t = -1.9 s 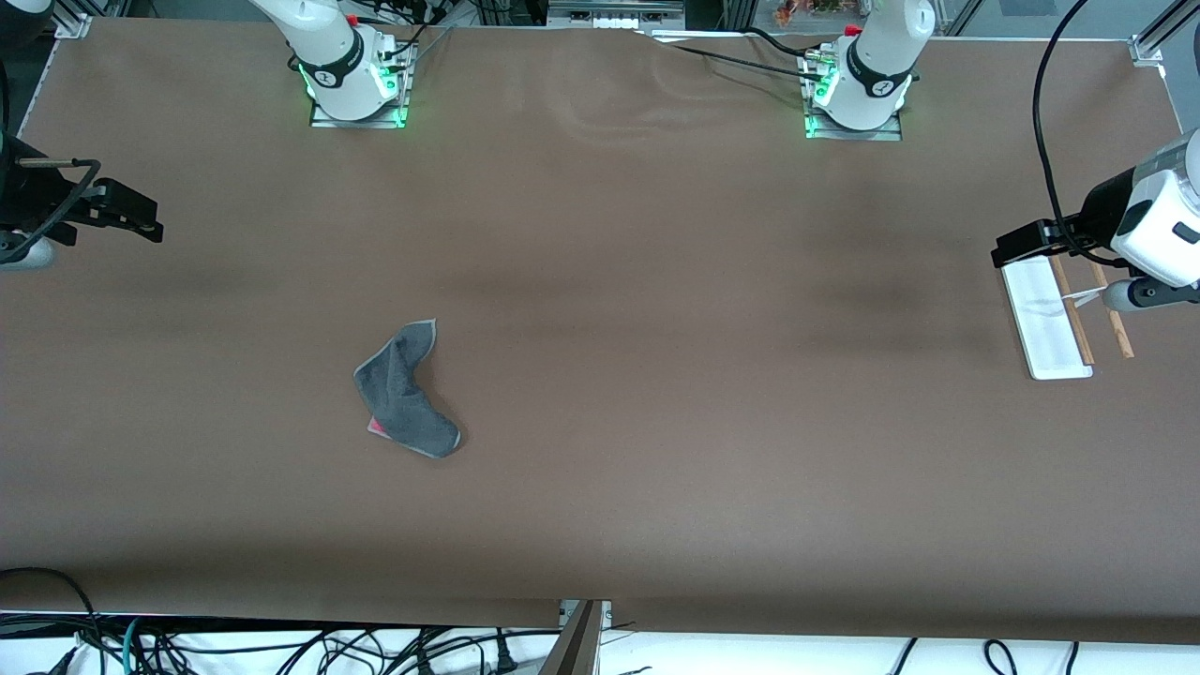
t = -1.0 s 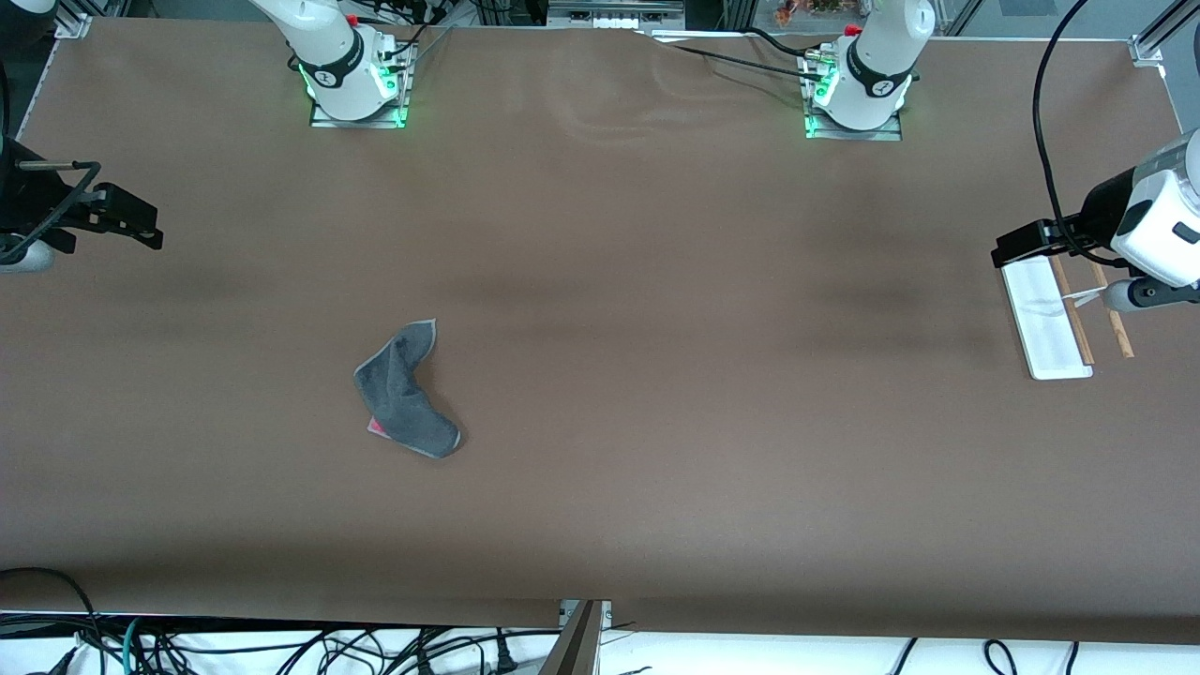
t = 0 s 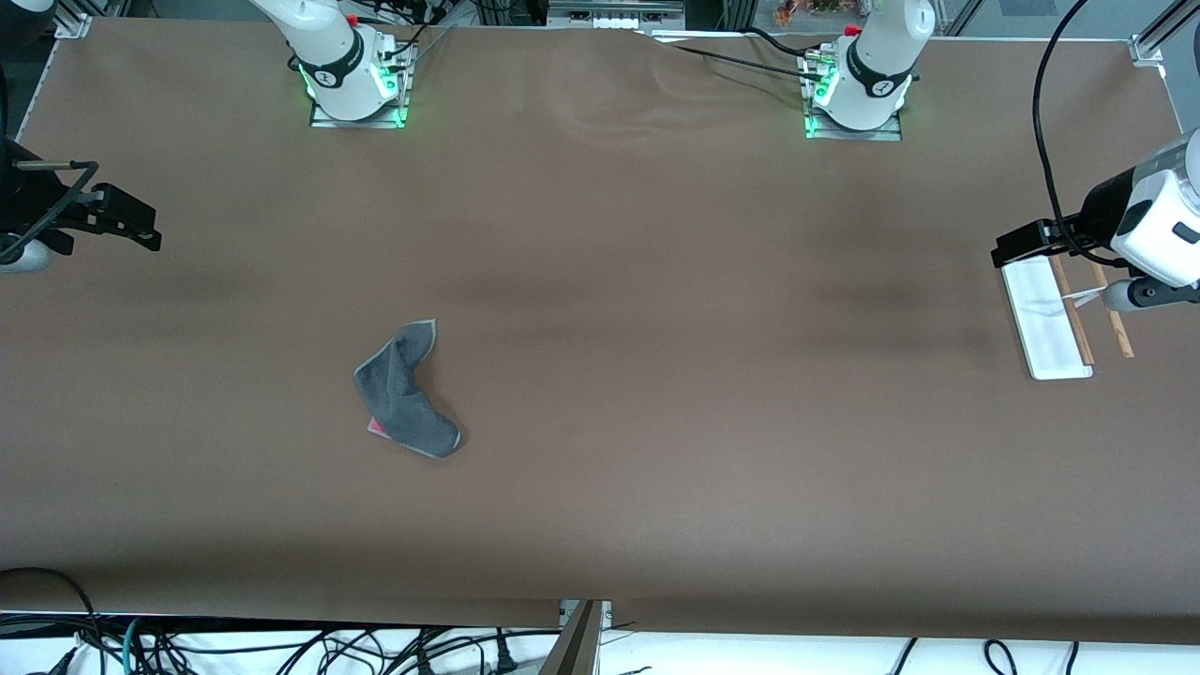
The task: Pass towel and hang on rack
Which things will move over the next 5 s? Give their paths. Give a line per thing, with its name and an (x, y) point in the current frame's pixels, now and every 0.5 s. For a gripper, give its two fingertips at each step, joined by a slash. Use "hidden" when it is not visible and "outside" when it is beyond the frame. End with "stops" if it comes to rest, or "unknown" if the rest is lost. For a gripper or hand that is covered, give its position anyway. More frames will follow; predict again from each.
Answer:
gray and pink towel: (405, 390) (405, 390) (405, 390) (405, 390) (405, 390) (405, 390) (405, 390) (405, 390) (405, 390) (408, 390) (433, 399)
robot's right gripper: (73, 247)/(154, 244) (80, 262)/(159, 259) (155, 320)/(226, 313) (254, 382)/(319, 369) (335, 421)/(392, 409) (381, 442)/(434, 431) (407, 453)/(457, 441) (420, 449)/(462, 439) (438, 452)/(450, 449) (438, 457)/(439, 457) (414, 427)/(415, 426)

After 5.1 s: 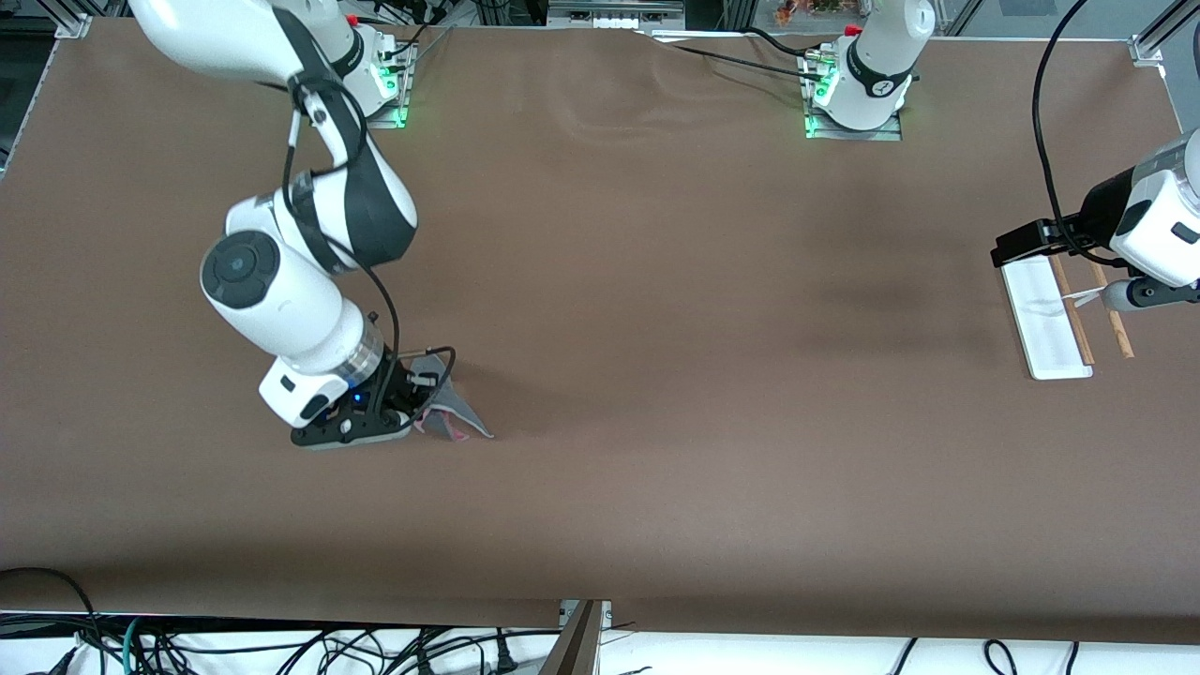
gray and pink towel: (439, 401) (497, 384) (568, 332) (604, 308) (625, 293) (637, 284) (648, 276) (658, 274) (666, 274) (668, 280) (665, 290)
robot's left gripper: (995, 258)/(1063, 247) (995, 258)/(1063, 247) (995, 258)/(1063, 247) (999, 258)/(1067, 247) (984, 275)/(1051, 264) (914, 304)/(971, 308) (848, 329)/(883, 359) (801, 349)/(822, 398) (764, 350)/(775, 407) (747, 322)/(748, 382) (745, 298)/(740, 359)
robot's right gripper: (415, 415)/(416, 415) (462, 363)/(463, 363) (549, 309)/(550, 309) (590, 281)/(591, 281) (613, 262)/(614, 263) (624, 256)/(625, 257) (645, 247)/(646, 247) (658, 246)/(659, 246) (666, 245)/(667, 246) (668, 255)/(669, 255) (667, 266)/(668, 267)

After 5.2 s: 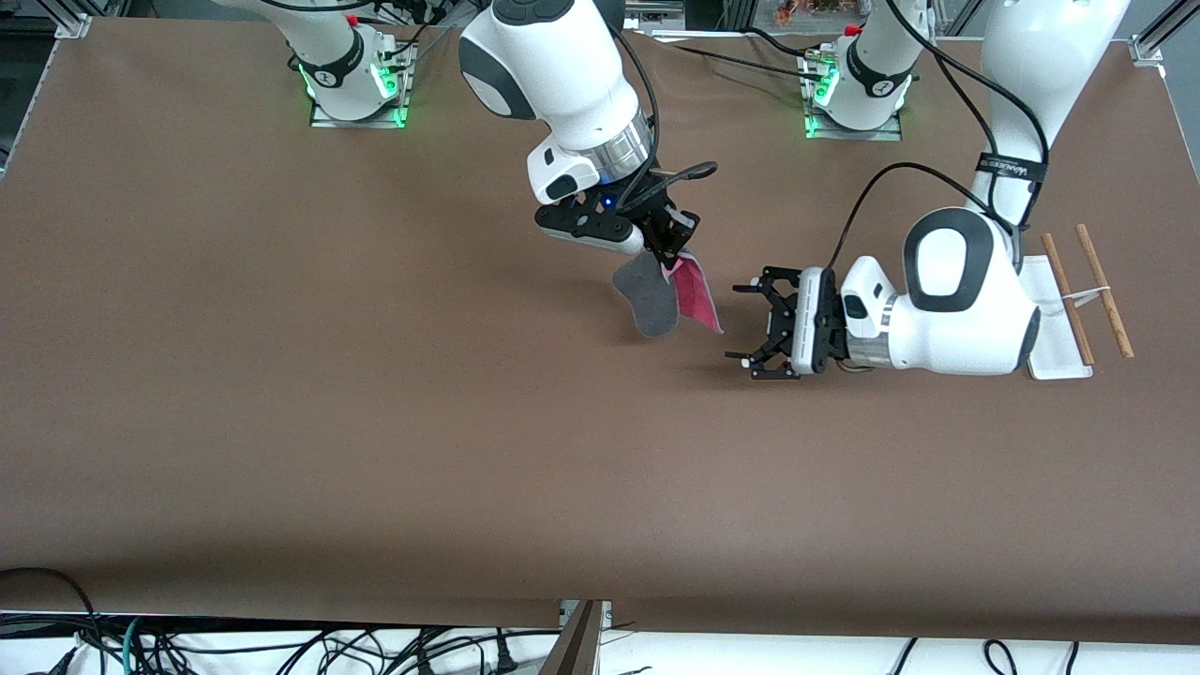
gray and pink towel: (664, 294) (668, 295) (672, 300) (709, 321) (798, 328) (898, 314) (972, 297) (1042, 270) (1080, 267) stops
robot's left gripper: (734, 291)/(727, 351) (701, 283)/(693, 331) (702, 303)/(701, 308) (735, 317)/(735, 318) (829, 301)/(829, 302) (945, 282)/(945, 284) (1032, 269)/(1032, 270) (1113, 230)/(1113, 231) (1156, 233)/(1156, 234) (1184, 237)/(1185, 238) (1193, 235)/(1193, 236)
robot's right gripper: (669, 266)/(670, 267) (669, 267)/(670, 267) (668, 269)/(669, 269) (653, 267)/(680, 273) (581, 282)/(645, 291) (431, 330)/(501, 327) (257, 359)/(332, 348) (101, 334)/(183, 327) (31, 261)/(115, 264) (41, 259)/(125, 255) (36, 260)/(120, 255)

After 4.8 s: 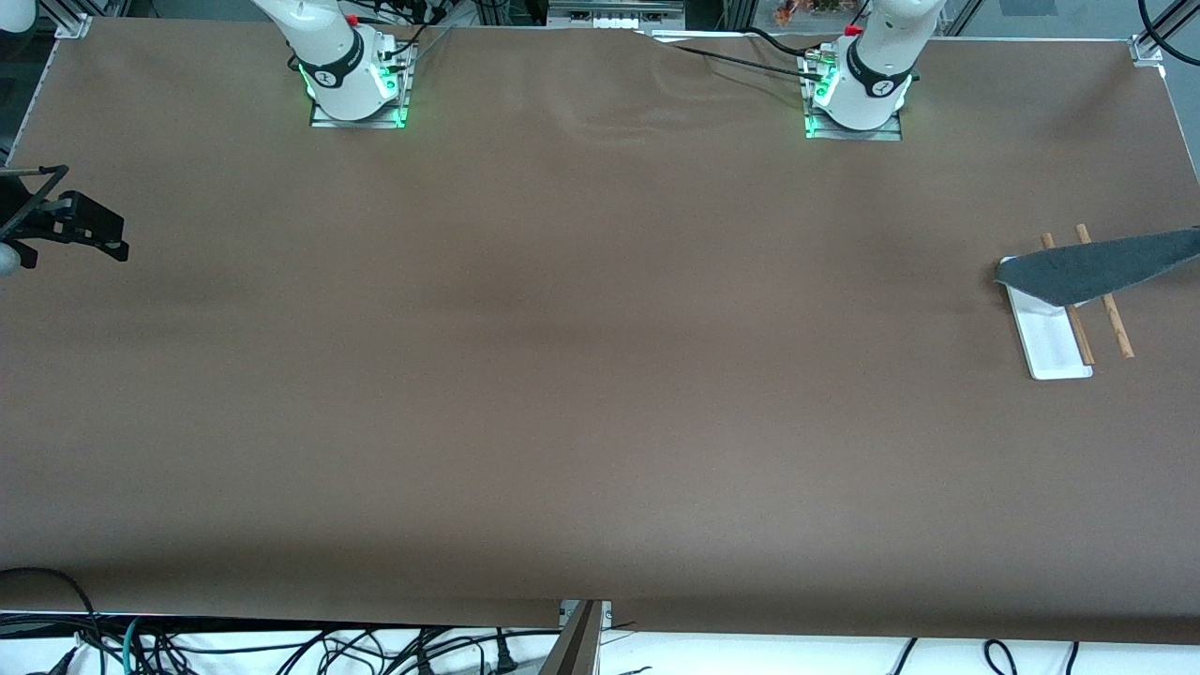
gray and pink towel: (1087, 266) (1086, 269) (1084, 271) (1082, 274) (1063, 276) stops
robot's left gripper: (1193, 235)/(1193, 236) (1185, 242)/(1186, 244) (1174, 243)/(1176, 253) (1173, 228)/(1182, 272) (1182, 235)/(1196, 284) outside outside (1172, 247)/outside (1112, 239)/(1170, 270) (1040, 248)/(1105, 262) (989, 245)/(1061, 249)

